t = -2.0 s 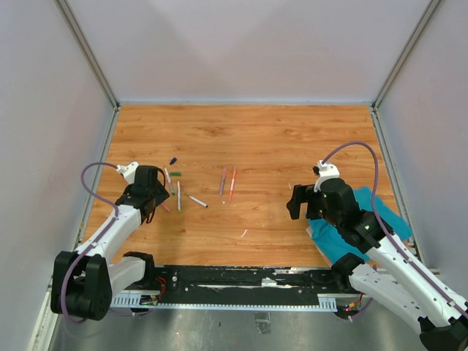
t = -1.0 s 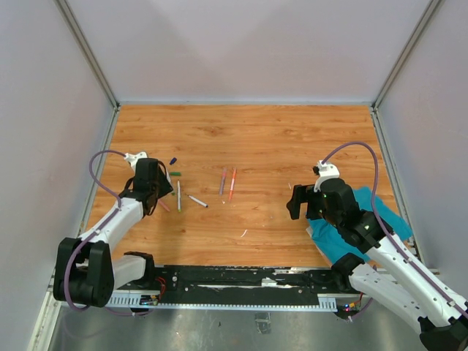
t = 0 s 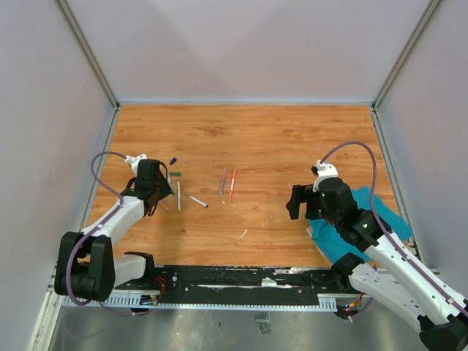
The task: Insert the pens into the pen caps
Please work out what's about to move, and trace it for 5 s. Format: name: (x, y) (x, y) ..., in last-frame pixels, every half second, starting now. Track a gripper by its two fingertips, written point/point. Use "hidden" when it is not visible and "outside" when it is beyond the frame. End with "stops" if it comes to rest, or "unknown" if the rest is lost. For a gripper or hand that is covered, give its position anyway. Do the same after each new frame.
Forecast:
white pen with dark green tip: (170, 181) (170, 181) (170, 181) (167, 181) (187, 160) (234, 186) (247, 193) (249, 195) (244, 197) (238, 196) (200, 178)
robot's left gripper: (158, 193)/(167, 188) (165, 186)/(174, 182) (166, 185)/(171, 183) (167, 184)/(168, 184) (186, 166)/(187, 166) (232, 191)/(233, 192) (248, 200)/(249, 201) (247, 200)/(249, 201) (247, 202)/(252, 205) (244, 201)/(245, 202) (206, 184)/(207, 184)
robot's right gripper: (288, 204)/(314, 200) (288, 204)/(314, 201) (288, 205)/(314, 201) (289, 205)/(314, 202) (292, 200)/(318, 197) (275, 190)/(291, 187) (252, 188)/(261, 189) (250, 186)/(251, 186) (246, 189)/(247, 189) (244, 186)/(250, 184) (245, 186)/(266, 175)

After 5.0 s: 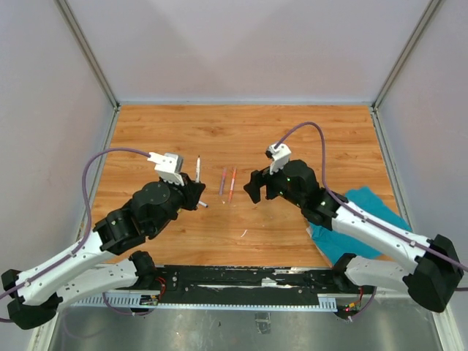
white pen with dark green tip: (197, 177) (168, 168) (147, 171) (148, 172) (148, 172) (148, 172) (146, 172) stops
robot's left gripper: (202, 183)/(204, 183) (171, 175)/(173, 175) (154, 177)/(156, 177) (155, 178)/(157, 178) (155, 178)/(157, 178) (155, 178)/(157, 178) (154, 178)/(156, 178) (151, 178)/(153, 178) stops
robot's right gripper: (245, 186)/(265, 175) (216, 180)/(232, 165) (189, 174)/(201, 161) (170, 178)/(179, 167) (169, 176)/(177, 167) (172, 178)/(177, 172) (174, 176)/(175, 174) (174, 172)/(175, 170) (204, 183)/(205, 181) (244, 230)/(244, 228) (249, 240)/(249, 237)

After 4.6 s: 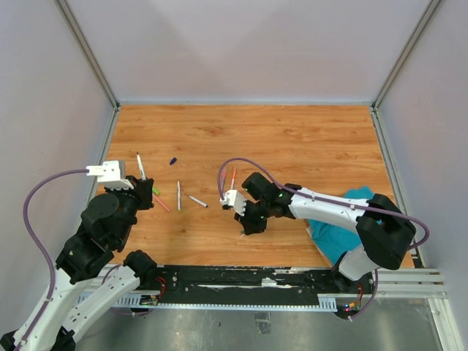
robot's right gripper: (246, 233)/(246, 231) (249, 240)/(250, 235) (246, 234)/(251, 219) (246, 222)/(266, 212) (243, 222)/(268, 225) (243, 234)/(264, 237) (241, 237)/(258, 239) (243, 237)/(256, 239) (246, 233)/(257, 234) (239, 224)/(247, 216) (244, 238)/(245, 228)

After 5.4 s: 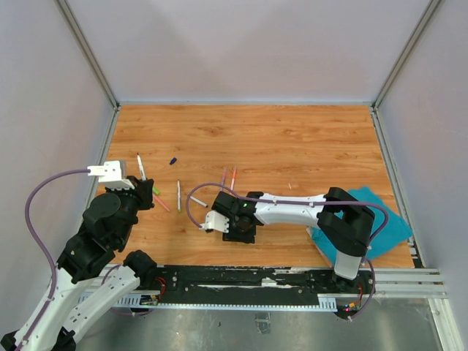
white pen with dark green tip: (142, 173) (142, 173) (142, 173) (142, 173) (142, 173) (142, 173) (142, 173) (144, 173) (157, 171) (185, 182) (219, 199)
dark green pen cap: hidden hidden hidden (245, 235) (245, 235) (245, 235) (244, 235) (243, 235) (249, 229) (251, 214) (250, 196)
robot's left gripper: (150, 179)/(152, 179) (149, 179)/(151, 178) (149, 179)/(151, 178) (149, 179)/(151, 178) (149, 179)/(151, 178) (149, 178)/(150, 178) (149, 179)/(150, 178) (149, 178)/(151, 178) (164, 177)/(165, 177) (192, 186)/(194, 186) (226, 204)/(227, 204)
robot's right gripper: (246, 242)/(246, 231) (246, 244)/(245, 228) (239, 227)/(248, 207) (242, 219)/(262, 216) (239, 227)/(257, 228) (239, 231)/(253, 232) (241, 233)/(249, 234) (243, 234)/(245, 234) (248, 228)/(249, 228) (252, 211)/(253, 211) (249, 193)/(250, 193)

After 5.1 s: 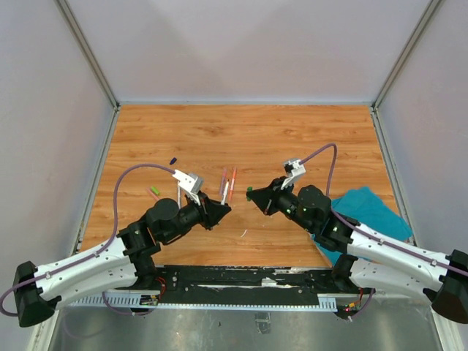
white pen with dark green tip: (223, 201) (232, 205) (238, 209) stops
dark green pen cap: (249, 194) (251, 185) (252, 178) (251, 179) (249, 181) (246, 186) (243, 192) stops
robot's left gripper: (229, 206)/(230, 207) (242, 213)/(243, 214) stops
robot's right gripper: (249, 191)/(250, 191) (252, 178)/(253, 178) (252, 175)/(253, 175) (251, 177)/(251, 177) (248, 179)/(249, 179) (247, 183)/(247, 183) (242, 193)/(244, 192) (250, 194)/(261, 188) (236, 186)/(249, 179) (235, 189)/(238, 188) (235, 192)/(236, 191)

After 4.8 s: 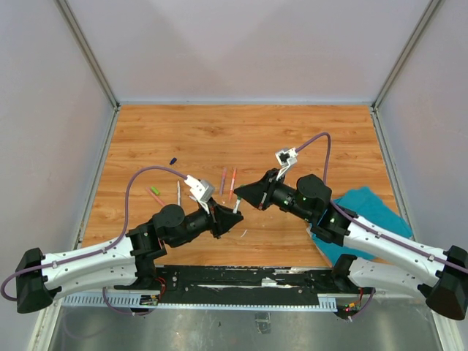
white pen with dark green tip: (235, 210) (235, 211) (233, 219) (233, 228) (232, 236) (230, 242) (237, 239) (248, 222) (239, 210) (232, 209) (235, 213)
dark green pen cap: (240, 193) (239, 195) (238, 202) (238, 211) (238, 220) (237, 227) (247, 226) (257, 208) (244, 194) (235, 192) (239, 197)
robot's left gripper: (242, 214)/(243, 215) (240, 215)/(241, 216) (239, 221)/(240, 222) (240, 229)/(241, 230) (239, 238)/(240, 239) (235, 245)/(236, 247) (240, 243)/(241, 244) (256, 225)/(257, 226) (248, 211)/(249, 212) (238, 211)/(239, 213) (243, 216)/(244, 218)
robot's right gripper: (236, 190)/(237, 190) (233, 194)/(234, 194) (230, 201)/(231, 201) (231, 211)/(232, 210) (232, 221)/(234, 220) (230, 230)/(231, 229) (241, 229)/(242, 228) (254, 207)/(256, 205) (251, 212)/(264, 199) (264, 209)/(282, 194) (278, 196)/(295, 190)

